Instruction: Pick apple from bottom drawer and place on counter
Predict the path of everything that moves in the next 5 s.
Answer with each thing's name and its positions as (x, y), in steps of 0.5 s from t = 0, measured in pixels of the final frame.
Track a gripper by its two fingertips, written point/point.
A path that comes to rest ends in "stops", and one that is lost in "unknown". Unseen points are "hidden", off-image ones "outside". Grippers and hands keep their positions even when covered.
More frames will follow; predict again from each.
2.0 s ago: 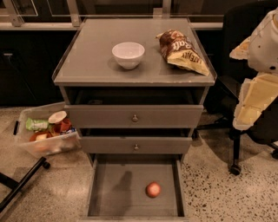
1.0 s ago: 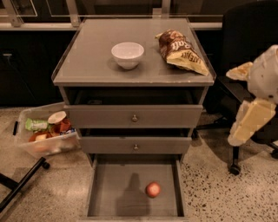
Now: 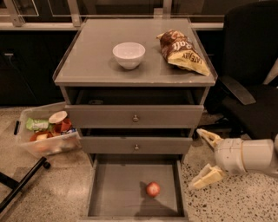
robot gripper: (198, 131)/(190, 187) (196, 131)/(188, 186) (192, 136)/(185, 188) (186, 148)/(177, 193) (175, 157)/(167, 199) (166, 165)/(158, 204) (163, 168)/(156, 206) (164, 168)/(156, 205) (163, 169)/(156, 203) (161, 171)/(154, 203) (158, 173)/(152, 204)

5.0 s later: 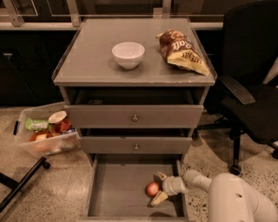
red apple: (153, 189) (153, 189) (154, 188) (157, 185) (159, 182) (162, 174) (169, 160) (171, 149) (169, 137) (165, 123) (161, 109)
robot gripper: (158, 173)/(152, 204) (157, 176)/(152, 201) (155, 180)/(152, 197) (158, 177)/(155, 195) (159, 172)/(157, 193) (161, 164)/(161, 186) (166, 148)/(168, 172) (168, 137)/(169, 161) (165, 123)/(167, 150) (160, 108)/(163, 138) (155, 93)/(160, 126)

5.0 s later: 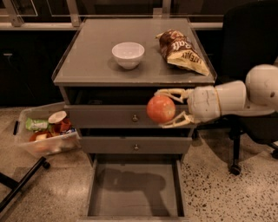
red apple: (161, 109) (153, 92) (145, 75) (147, 75) (150, 74) (155, 72) (159, 68) (156, 65) (153, 62) (152, 64) (152, 65)
robot gripper: (155, 93)/(160, 126) (149, 77)/(151, 109) (143, 61)/(142, 91) (146, 62)/(143, 90) (150, 63)/(144, 88) (157, 64)/(147, 84) (160, 62)/(151, 78) (157, 60)/(148, 75) (155, 59)/(145, 72) (153, 60)/(144, 74) (154, 60)/(144, 75)

